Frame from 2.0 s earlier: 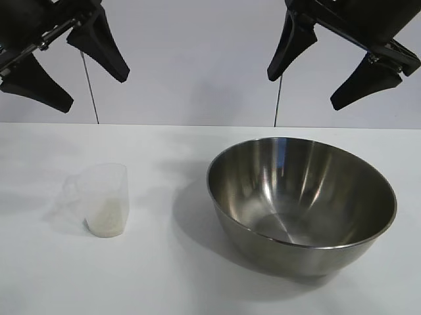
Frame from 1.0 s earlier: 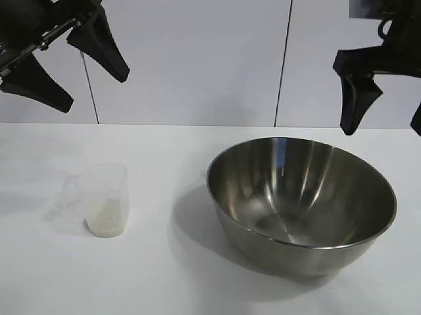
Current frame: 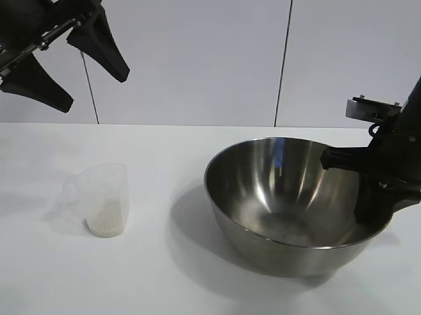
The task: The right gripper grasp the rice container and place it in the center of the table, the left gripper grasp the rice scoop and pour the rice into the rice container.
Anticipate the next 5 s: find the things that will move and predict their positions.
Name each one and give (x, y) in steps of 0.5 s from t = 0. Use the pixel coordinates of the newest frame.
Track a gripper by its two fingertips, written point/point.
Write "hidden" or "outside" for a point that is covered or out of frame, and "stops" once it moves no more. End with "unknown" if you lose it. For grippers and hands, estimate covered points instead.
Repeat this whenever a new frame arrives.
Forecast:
stainless steel bowl: (299, 205) (264, 185) (233, 189) (219, 192) stops
left gripper: (69, 109)/(126, 78) (70, 104)/(126, 74) (70, 104)/(126, 75) (71, 94)/(124, 69) (47, 17)/(95, 10) (26, 56)/(69, 45) (38, 73)/(68, 44) (14, 148)/(36, 112) (18, 225)/(37, 178) (36, 232)/(50, 190) (54, 238)/(63, 202)
right gripper: (360, 221)/(376, 224) (326, 198)/(342, 203) (296, 198)/(310, 200) (254, 173)/(305, 188) (267, 98)/(327, 111) (287, 92)/(348, 105) (288, 94)/(350, 107) stops

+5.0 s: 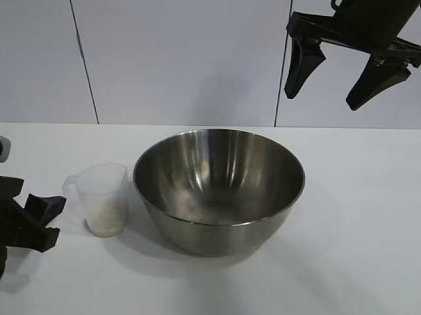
translucent plastic rice scoop: (101, 199) (103, 199) (107, 198) (107, 196) (121, 152) (146, 95) (176, 114) (185, 132) (194, 136) (194, 140) (189, 142)
left gripper: (55, 239)/(64, 203) (68, 249)/(75, 216) (82, 229)/(81, 204) (94, 208)/(84, 188) (108, 164)/(97, 135) (124, 111)/(119, 73) (151, 125)/(169, 81) (179, 117)/(202, 97) (205, 118)/(220, 107) (213, 126)/(226, 119) (211, 131)/(224, 124)

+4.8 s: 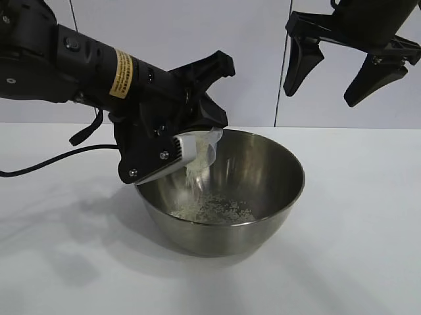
translucent plastic rice scoop: (191, 141) (187, 143) (190, 143) (194, 144) (217, 127) (165, 97) (71, 79) (88, 145) (103, 182) (110, 186) (117, 188)
left gripper: (212, 129)/(225, 123) (210, 132)/(222, 126) (212, 132)/(224, 125) (215, 130)/(228, 124) (222, 106)/(235, 99) (163, 84)/(158, 71) (80, 86)/(51, 65) (82, 158)/(60, 135) (97, 193)/(77, 170) (100, 194)/(86, 173) (91, 198)/(89, 177)

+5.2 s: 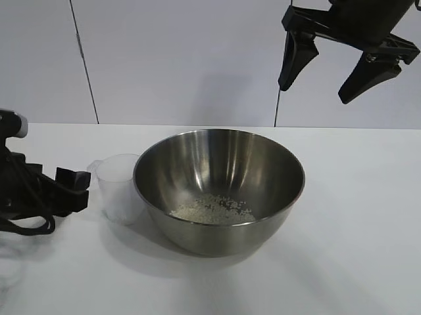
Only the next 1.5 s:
left gripper: (85, 200)/(89, 179) (40, 182)/(63, 153) (56, 85)/(63, 73) (34, 63)/(112, 37)
right gripper: (283, 89)/(343, 102) (283, 89)/(343, 102) (283, 90)/(344, 103) (283, 95)/(349, 111)

